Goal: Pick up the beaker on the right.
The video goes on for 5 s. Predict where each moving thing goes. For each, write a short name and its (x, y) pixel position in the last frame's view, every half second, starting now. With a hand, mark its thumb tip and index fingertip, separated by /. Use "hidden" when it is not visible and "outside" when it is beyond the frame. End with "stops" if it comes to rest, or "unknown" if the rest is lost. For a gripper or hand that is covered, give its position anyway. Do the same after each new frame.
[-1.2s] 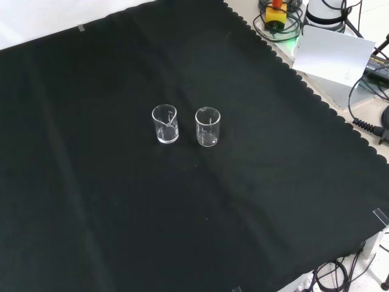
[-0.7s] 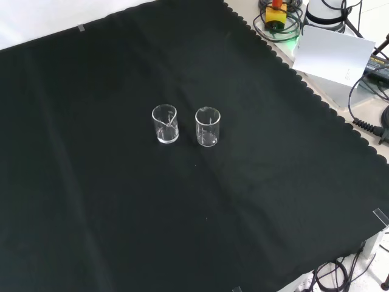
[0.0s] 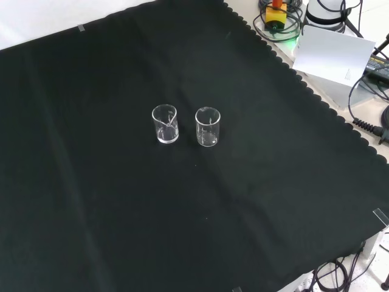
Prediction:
white and black robot hand: outside outside (169, 13)/(133, 8) (166, 42)/(128, 37) (161, 66)/(117, 59) (168, 101)/(121, 102) (174, 102)/(128, 108) (179, 106)/(138, 114) (181, 112)/(141, 122) (181, 115)/(143, 127) (181, 118)/(147, 130)

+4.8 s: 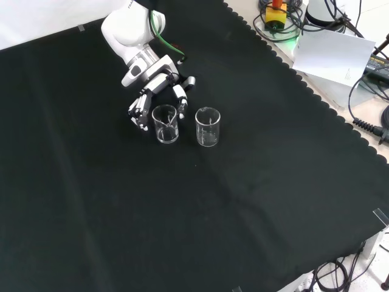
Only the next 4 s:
clear glass beaker: (165, 123) (165, 125) (165, 125) (165, 125) (164, 125) (163, 125) (161, 114) (159, 100) (157, 92)
white and black robot hand: (181, 117)/(146, 128) (182, 119)/(148, 131) (184, 121)/(146, 131) (184, 123)/(145, 131) (182, 124)/(144, 132) (180, 126)/(144, 133) (178, 116)/(144, 122) (176, 104)/(143, 108) (175, 96)/(143, 99)

